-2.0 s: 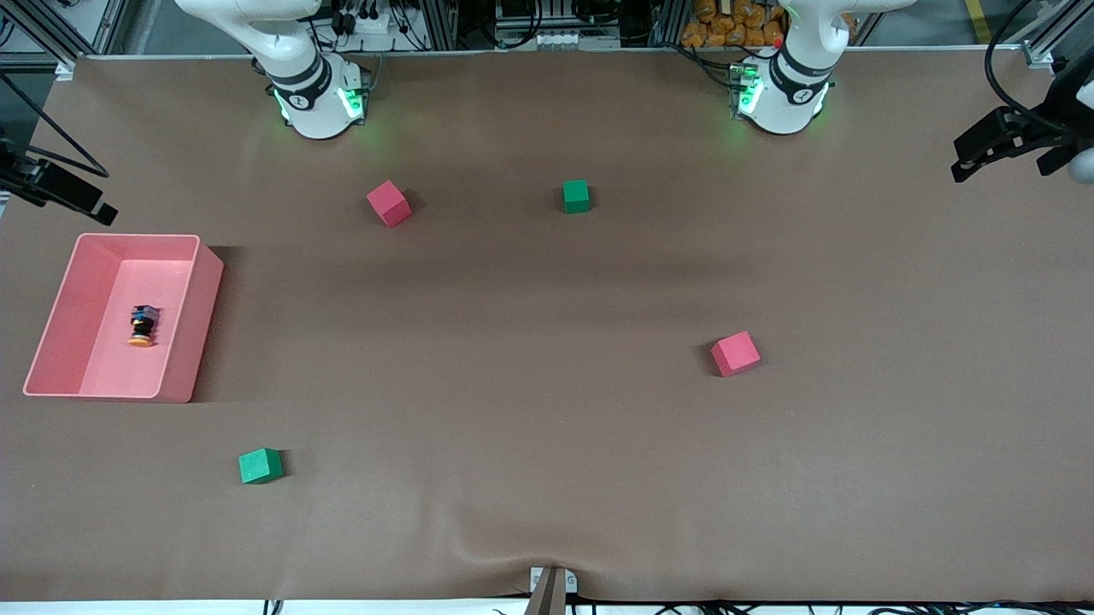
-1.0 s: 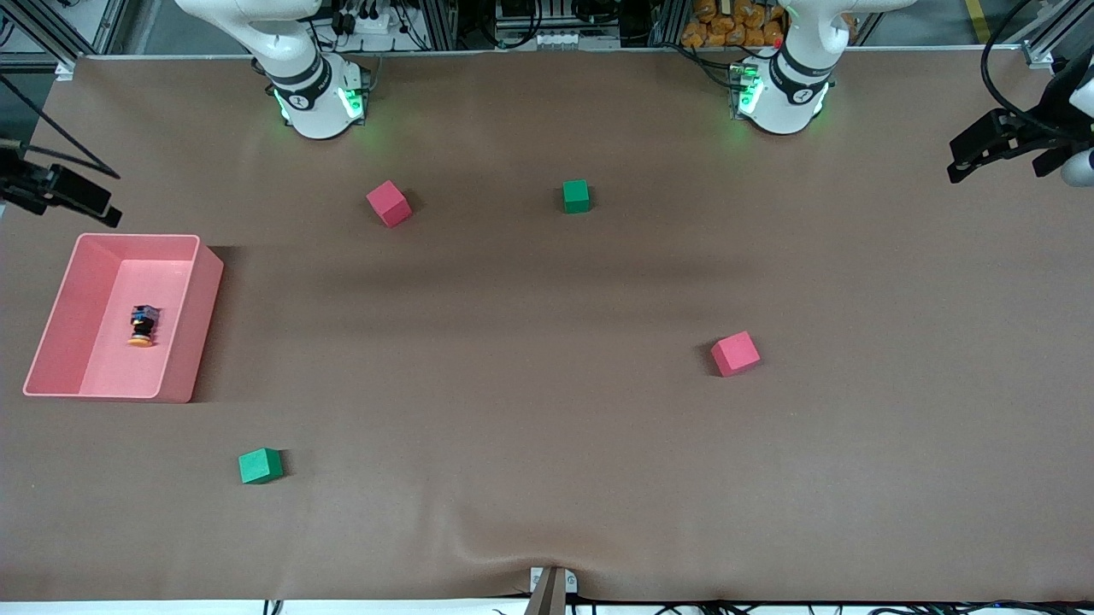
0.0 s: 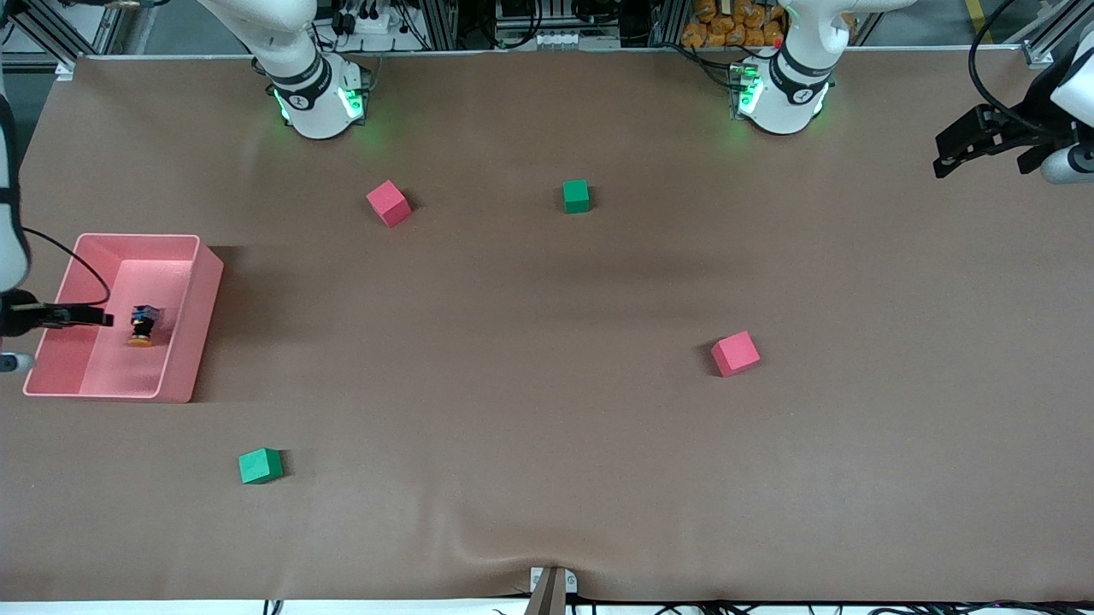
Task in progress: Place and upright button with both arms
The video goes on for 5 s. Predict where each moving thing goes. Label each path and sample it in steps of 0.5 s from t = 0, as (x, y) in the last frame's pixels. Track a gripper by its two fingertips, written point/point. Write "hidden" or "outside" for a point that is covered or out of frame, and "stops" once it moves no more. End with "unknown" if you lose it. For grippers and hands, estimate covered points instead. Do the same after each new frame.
black push button with orange cap: (144, 325) (144, 325) (142, 325) (137, 323) (128, 314) (220, 315) (371, 322) (522, 329) (542, 331) stops
robot's left gripper: (940, 172)/(1017, 167) (936, 175)/(1013, 170) (940, 182)/(1017, 177) (939, 184)/(1016, 180) (939, 187)/(1016, 183) (939, 187)/(1016, 183) (940, 186)/(1017, 183) (939, 187)/(1015, 183) (918, 203)/(990, 199) (817, 240)/(882, 239) (707, 270)/(765, 274)
robot's right gripper: (60, 322)/(107, 320) (104, 328)/(146, 326) (127, 329)/(151, 329) (129, 330)/(143, 329) (82, 322)/(99, 321) (261, 335)/(279, 334) (468, 342)/(485, 342) (534, 331)/(549, 330) (526, 337)/(554, 337) (496, 337)/(543, 339) (354, 360)/(405, 376)

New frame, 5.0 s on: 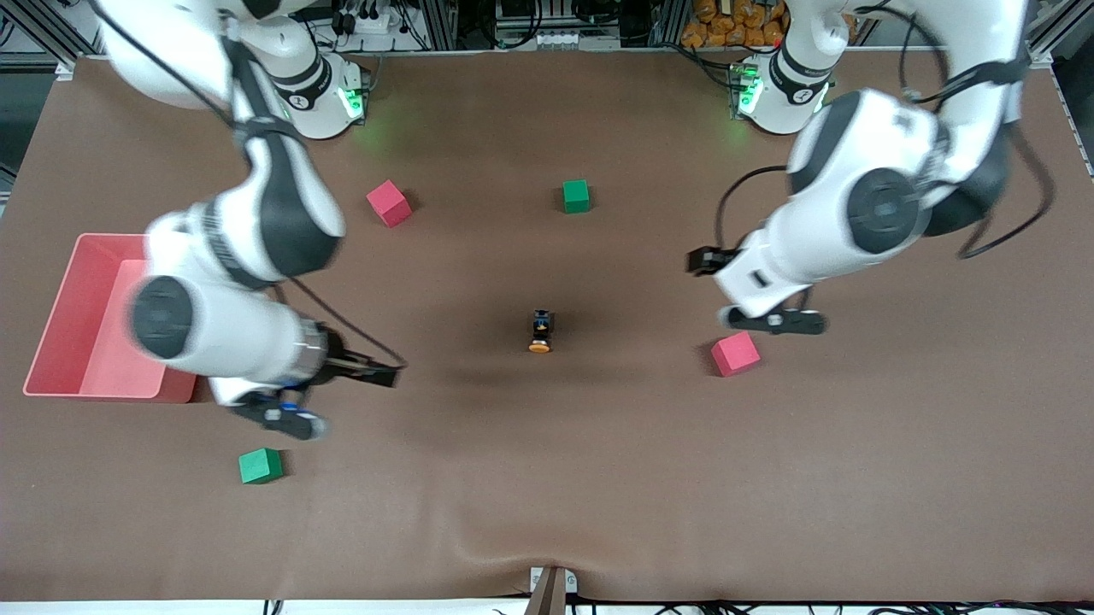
black push button with orange cap: (540, 331) (540, 331) hidden hidden hidden hidden hidden hidden hidden (521, 335) (521, 348)
robot's left gripper: (700, 271)/(757, 276) (584, 304)/(637, 310) (525, 322)/(572, 328) (526, 333)/(571, 338) (525, 334)/(566, 338) (527, 332)/(560, 335) (528, 329)/(558, 332) (534, 325)/(554, 327) (530, 326)/(546, 327) (513, 324)/(529, 321) (514, 345)/(531, 340)
robot's right gripper: (345, 359)/(395, 376) (186, 321)/(237, 339) (63, 234)/(128, 252) (60, 209)/(129, 214) (49, 212)/(124, 212) stops

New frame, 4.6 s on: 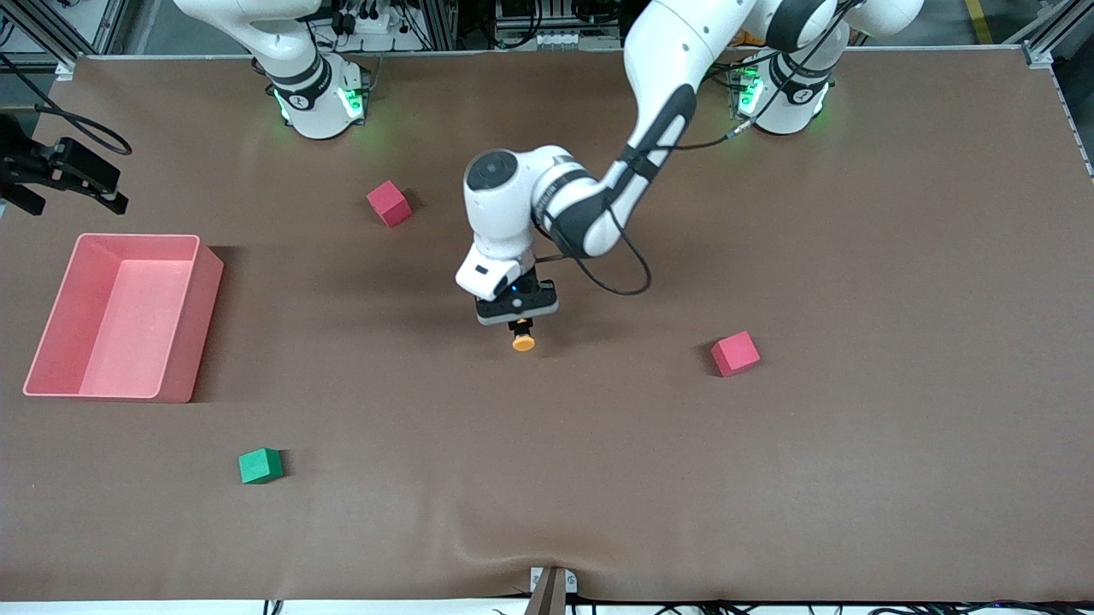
black push button with orange cap: (521, 335) (520, 351) (525, 366) (534, 374) (537, 371) stops
robot's left gripper: (512, 326)/(528, 323) (516, 352)/(533, 347) (520, 371)/(537, 368) (534, 377)/(550, 376) (533, 378)/(549, 376) (509, 363)/(553, 357) (481, 340)/(525, 330) (457, 317)/(500, 301) (442, 303)/(491, 287) (508, 308)/(562, 285) (642, 314)/(695, 281)

